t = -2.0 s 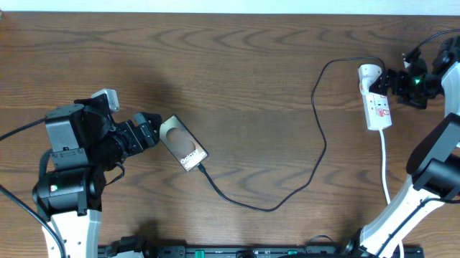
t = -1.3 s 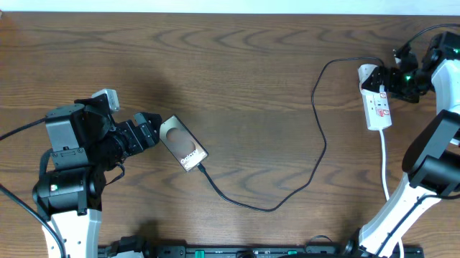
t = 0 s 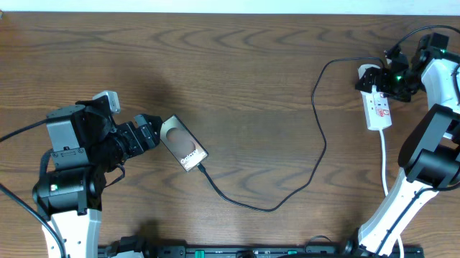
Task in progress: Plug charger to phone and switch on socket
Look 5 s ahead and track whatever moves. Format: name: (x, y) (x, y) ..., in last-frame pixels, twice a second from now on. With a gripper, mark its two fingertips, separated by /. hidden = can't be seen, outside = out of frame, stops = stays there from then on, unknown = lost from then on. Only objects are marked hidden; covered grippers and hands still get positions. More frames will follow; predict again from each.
robot's right gripper: (357, 86)/(384, 94) (356, 85)/(382, 92) (354, 84)/(381, 92) (354, 86)/(382, 92) (354, 89)/(383, 95) (353, 86)/(381, 93) (354, 86)/(381, 93) (353, 86)/(380, 94) (348, 91)/(376, 103) (379, 64)/(416, 76) (392, 62)/(434, 74)

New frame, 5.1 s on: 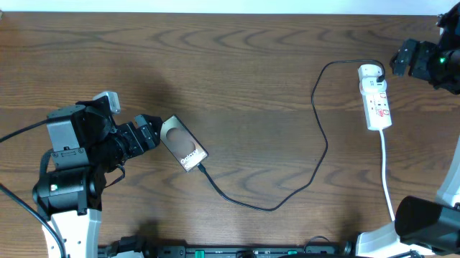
robot's left gripper: (133, 131)/(161, 120) (133, 131)/(161, 120) (132, 152)/(166, 147) (118, 134)/(154, 137) (117, 138)/(151, 137) (127, 154)/(158, 149) stops
robot's right gripper: (392, 62)/(434, 74) (392, 62)/(434, 74) (392, 62)/(434, 75) (392, 62)/(434, 74) (392, 62)/(434, 74) (392, 62)/(434, 75) (392, 62)/(434, 74) (392, 62)/(434, 74) (393, 62)/(435, 74) (429, 77)/outside (459, 123)/outside

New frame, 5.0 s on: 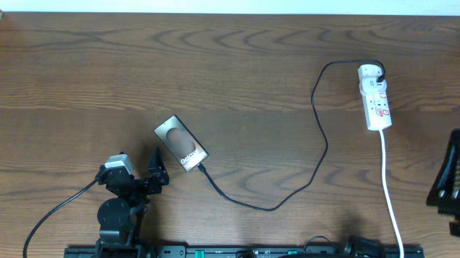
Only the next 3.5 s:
robot's right gripper: (459, 123)/outside (380, 114)/(450, 95) (344, 143)/(397, 129) (329, 144)/(371, 135) (324, 150)/(361, 144) stops

